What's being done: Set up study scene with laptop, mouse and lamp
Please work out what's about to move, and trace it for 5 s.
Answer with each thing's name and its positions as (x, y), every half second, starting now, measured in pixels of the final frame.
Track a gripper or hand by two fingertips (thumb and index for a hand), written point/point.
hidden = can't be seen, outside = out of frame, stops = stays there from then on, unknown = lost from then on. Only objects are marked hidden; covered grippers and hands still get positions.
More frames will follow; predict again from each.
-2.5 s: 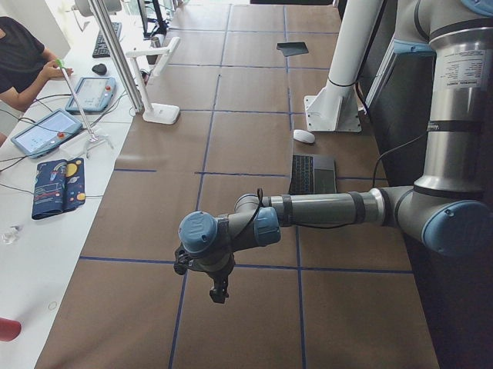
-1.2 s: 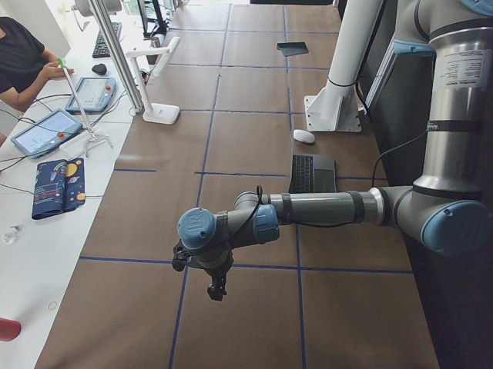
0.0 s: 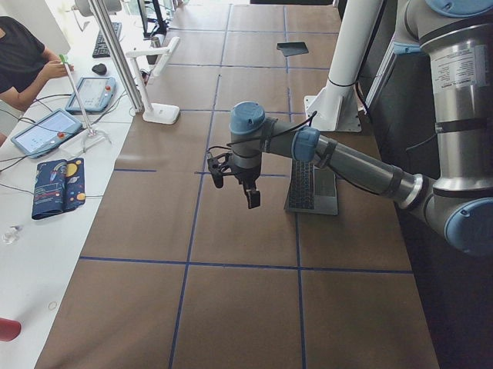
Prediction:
grey open laptop: (310, 182) (310, 182) (310, 182) (310, 182) (310, 182) (310, 182) (310, 182) (310, 182) (309, 184) (307, 187) (290, 189)
robot's left gripper: (250, 209)/(241, 187) (269, 175)/(252, 158) (281, 157)/(259, 147) (294, 154)/(271, 147) (308, 150)/(284, 146) (308, 150)/(285, 146) (304, 151)/(282, 146) (308, 153)/(286, 149) (305, 156)/(288, 154) (289, 159)/(288, 159) (273, 159)/(272, 159)

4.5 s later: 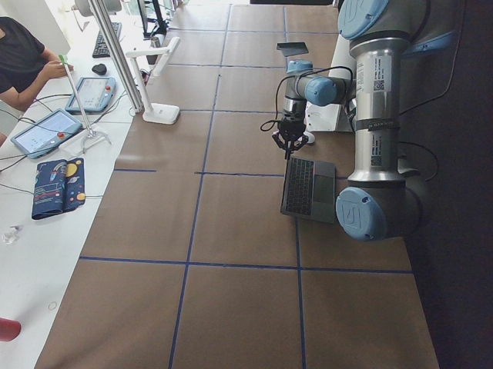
grey open laptop: (307, 187) (288, 188) (262, 177) (237, 166) (228, 152) (228, 137) (227, 122) (228, 115) stops
robot's left gripper: (288, 159)/(287, 159) (272, 159)/(270, 159) (240, 154)/(239, 154) (214, 140)/(213, 139) (208, 116)/(207, 116) (209, 97)/(208, 97) (209, 91)/(208, 91) (209, 86)/(208, 86) (212, 85)/(211, 85) (213, 88)/(211, 87) (220, 86)/(204, 83)

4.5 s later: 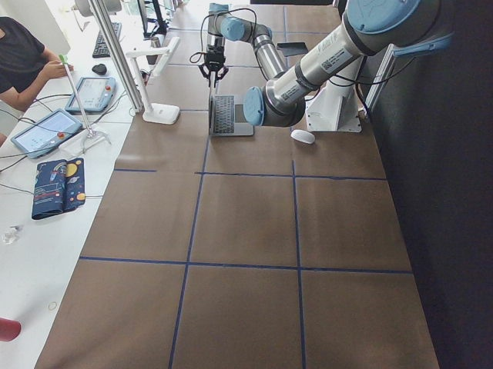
robot's left gripper: (214, 88)/(210, 87) (220, 85)/(204, 83) (222, 82)/(203, 79) (238, 86)/(220, 79) (259, 96)/(243, 86) (269, 97)/(255, 86) (279, 100)/(268, 88) stops
robot's right gripper: outside outside outside outside outside (255, 17)/(256, 12) (270, 32)/(271, 26) (283, 37)/(283, 30) (289, 42)/(289, 35) (291, 44)/(291, 37) (293, 46)/(293, 37)

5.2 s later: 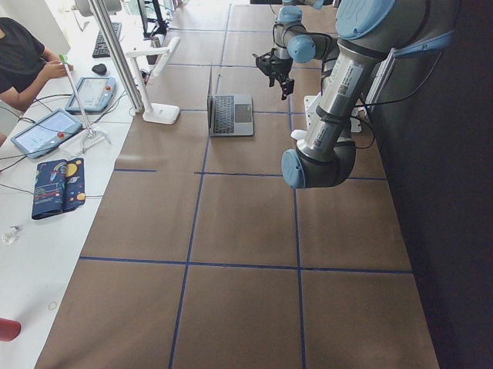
black mouse pad: hidden hidden hidden hidden hidden (276, 56) (265, 67) (246, 78) (236, 83) stops
robot's right gripper: (294, 46)/(293, 38) (294, 47)/(294, 41) (294, 47)/(294, 42) (293, 45)/(293, 45) (289, 46)/(289, 46) (278, 55)/(278, 55) (264, 66)/(264, 66) (246, 78)/(246, 78) (238, 81)/(238, 81) (235, 81)/(235, 78) (230, 71)/(233, 65)

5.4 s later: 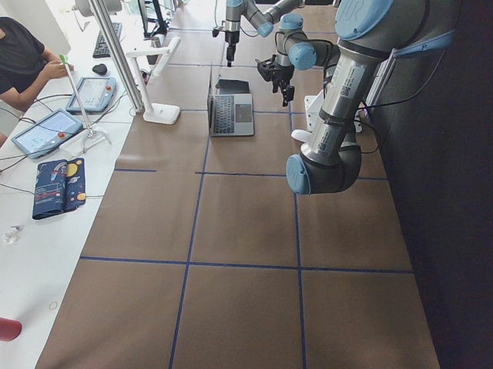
white computer mouse: (303, 136) (303, 136) (303, 136) (303, 136) (303, 136) (303, 136) (303, 136) (303, 135) (303, 135) (299, 131) (286, 119)
robot's left gripper: (288, 113)/(282, 99) (297, 125)/(293, 112) (301, 132)/(299, 119) (303, 136)/(300, 123) (303, 138)/(300, 125) (302, 139)/(299, 127) (301, 141)/(299, 128) (302, 142)/(299, 129) (302, 142)/(299, 131) (299, 139)/(297, 130) (282, 134)/(280, 125)
robot's right gripper: (227, 59)/(230, 53) (227, 39)/(228, 30) (229, 23)/(229, 14) (231, 19)/(230, 10) stops

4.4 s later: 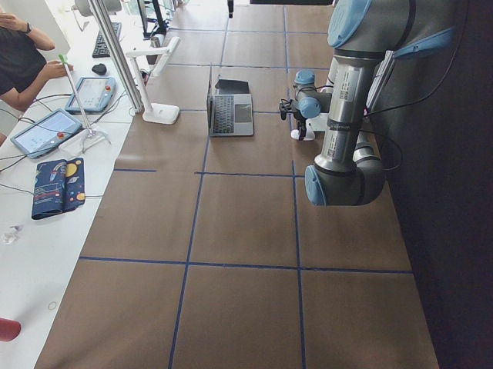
white computer mouse: (303, 135) (289, 122) (275, 110) (263, 96) (253, 82) (242, 75) (240, 78) (238, 81) (236, 84) stops
human hand on the right: (2, 12)/(0, 17) (2, 12)/(0, 17) (2, 12)/(0, 16) (2, 12)/(0, 16) (2, 13)/(0, 17) (2, 17)/(0, 22) (5, 18)/(1, 23) (9, 19)/(2, 23) (12, 20)/(3, 23) outside outside
robot's left gripper: (301, 140)/(299, 131) (287, 136)/(285, 127) (270, 121)/(268, 112) (261, 102)/(260, 93) (249, 85)/(248, 76) (240, 80)/(239, 72) (236, 83)/(235, 75) (234, 87)/(234, 79) (233, 88)/(232, 78) (228, 87)/(227, 74) (237, 97)/(236, 83)
robot's right gripper: (231, 18)/(230, 10) (231, 17)/(230, 8) (234, 14)/(234, 6) (234, 10)/(234, 3) (235, 4)/outside stops

